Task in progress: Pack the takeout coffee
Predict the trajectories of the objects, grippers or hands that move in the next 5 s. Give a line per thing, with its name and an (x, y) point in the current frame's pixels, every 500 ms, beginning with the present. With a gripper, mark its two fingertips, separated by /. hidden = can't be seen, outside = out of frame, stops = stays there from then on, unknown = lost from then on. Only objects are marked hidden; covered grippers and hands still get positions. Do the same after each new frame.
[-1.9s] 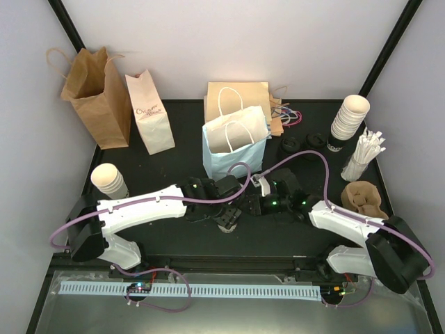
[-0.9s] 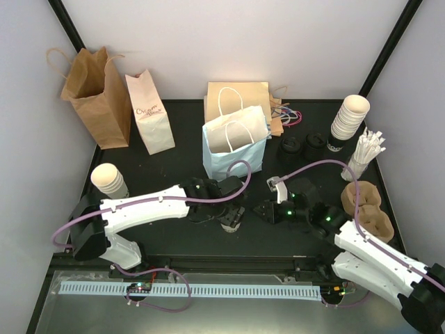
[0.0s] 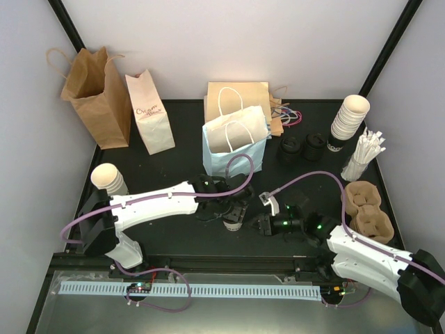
robot's left gripper: (222, 207)/(242, 214) (222, 208)/(243, 214) (222, 208)/(243, 214) (223, 208)/(243, 215) (223, 207)/(243, 214) (222, 204)/(248, 214) (203, 183)/(231, 191) (165, 181)/(191, 181) stops
robot's right gripper: (244, 226)/(248, 225) (242, 222)/(245, 223) (240, 221)/(243, 222) (241, 222)/(243, 223) (252, 216)/(259, 216) (260, 211)/(276, 210) (247, 202)/(270, 195) (221, 215)/(246, 200) (219, 218)/(242, 203) stops

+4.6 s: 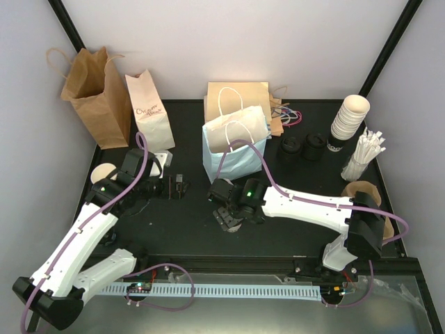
white coffee cup with black lid: (232, 216) (231, 213) (230, 209) (222, 184) (242, 144) (268, 127) (272, 126) (267, 130) (254, 143) (245, 166) (241, 180)
light blue paper bag: (235, 145) (235, 145) (235, 145) (235, 145) (235, 145) (235, 145) (234, 146) (230, 151) (226, 163) (228, 173) (228, 175)
brown pulp cup carrier: hidden hidden hidden hidden hidden hidden hidden hidden (227, 173) (227, 186) (226, 184)
robot's left gripper: (165, 182)/(189, 184) (164, 182)/(189, 184) (165, 182)/(190, 184) (164, 161)/(190, 163) (179, 129)/(205, 135) (201, 115)/(220, 122) (212, 119)/(219, 123) (212, 129)/(213, 129) (208, 146)/(209, 146) (208, 156)/(208, 157) (209, 156)/(209, 157)
robot's right gripper: (222, 219)/(241, 206) (222, 218)/(241, 205) (223, 214)/(240, 202) (218, 186)/(237, 173) (240, 146)/(263, 135) (271, 132)/(298, 124) (272, 132)/(297, 124) (263, 134)/(287, 126) (252, 149)/(274, 138) (246, 173)/(263, 159) (245, 184)/(260, 170)

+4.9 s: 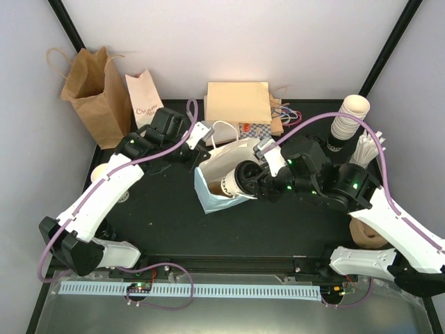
white coffee cup with black lid: (241, 180) (240, 187) (240, 193) (239, 198) (238, 202) (237, 205) (242, 202) (245, 204) hidden hidden hidden
light blue paper bag: (229, 175) (226, 176) (229, 181) (231, 186) (233, 191) (234, 196) (233, 200) (233, 202) (231, 203) (230, 205) (230, 208)
brown pulp cup carrier: (227, 185) (223, 175) (224, 179) (226, 183) (227, 188) (229, 192) (229, 193) (230, 196) (229, 197) stops
robot's left gripper: (209, 156)/(209, 156) (204, 154)/(204, 154) (207, 170)/(207, 170) (210, 173)/(210, 173) (209, 178)/(210, 178) (211, 190)/(211, 190) (211, 190)/(211, 190) (212, 191)/(212, 191) (211, 193)/(211, 193) (207, 196)/(208, 196) (208, 202)/(208, 202)
robot's right gripper: (244, 183)/(259, 169) (242, 190)/(257, 176) (240, 201)/(255, 187) (242, 199)/(257, 184) (234, 212)/(248, 195) (231, 215)/(247, 198) (236, 211)/(251, 195) (230, 219)/(240, 201) (229, 220)/(236, 201) (233, 224)/(236, 204) (240, 222)/(240, 203)

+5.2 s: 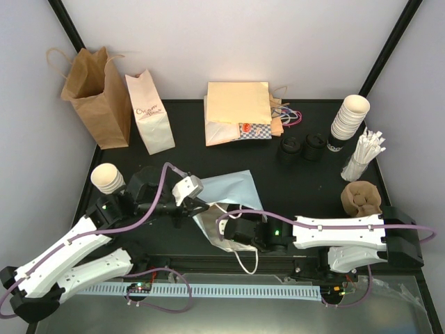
light blue paper bag: (229, 210) (234, 212) (234, 210) (234, 208) (235, 208) (235, 207) (235, 206) (235, 207) (236, 207) (238, 204) (238, 201)
robot's left gripper: (208, 206)/(208, 207) (198, 186)/(210, 202) (192, 154)/(209, 158) (214, 153)/(226, 154) (229, 156)/(240, 156) (232, 163)/(242, 163) (234, 167)/(242, 166) (236, 169)/(243, 168) (237, 171)/(244, 170) (239, 175)/(244, 173) (239, 175)/(244, 173)
robot's right gripper: (241, 223)/(240, 204) (241, 223)/(240, 204) (242, 221)/(241, 202) (241, 215)/(240, 197) (242, 213)/(241, 195) (241, 212)/(240, 195) (241, 211)/(239, 193) (241, 209)/(240, 192) (243, 208)/(241, 192) (246, 204)/(244, 187) (245, 203)/(243, 186)

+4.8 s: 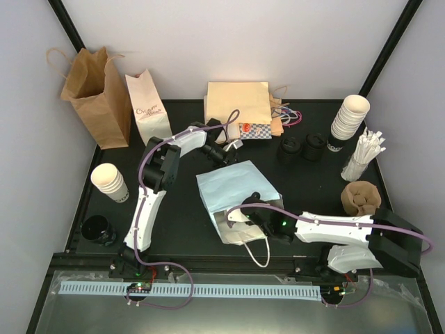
robot's left gripper: (239, 175)/(244, 173) (239, 174)/(244, 173) (240, 174)/(245, 173) (240, 174)/(245, 173) (240, 174)/(245, 173) (240, 174)/(245, 174) (241, 174)/(245, 173) (241, 173)/(246, 173) (243, 175)/(248, 175) (241, 183)/(250, 182) (228, 160)/(243, 159)

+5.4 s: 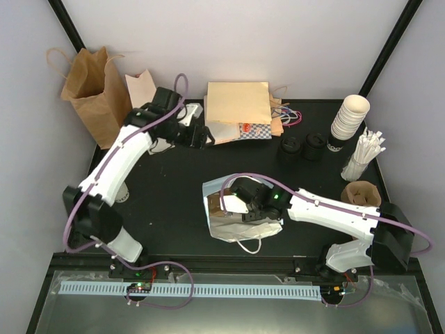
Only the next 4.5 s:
light blue paper bag: (243, 209) (243, 209) (244, 208) (245, 202) (245, 196) (245, 191) (243, 188) (243, 188) (246, 190) (247, 191)
robot's left gripper: (193, 141)/(214, 143) (177, 151)/(200, 157) (179, 156)/(200, 162) (178, 158)/(199, 165) (177, 160)/(198, 166) (175, 160)/(196, 166) (168, 156)/(191, 164) (171, 157)/(191, 166) (184, 160)/(200, 171) (201, 157)/(214, 166)
robot's right gripper: (245, 212)/(244, 192) (247, 219)/(243, 190) (247, 220)/(242, 191) (241, 209)/(238, 179) (238, 205)/(237, 174) (234, 197)/(236, 165) (230, 190)/(237, 158) (222, 184)/(233, 154) (218, 178)/(235, 150) (219, 161)/(240, 137)

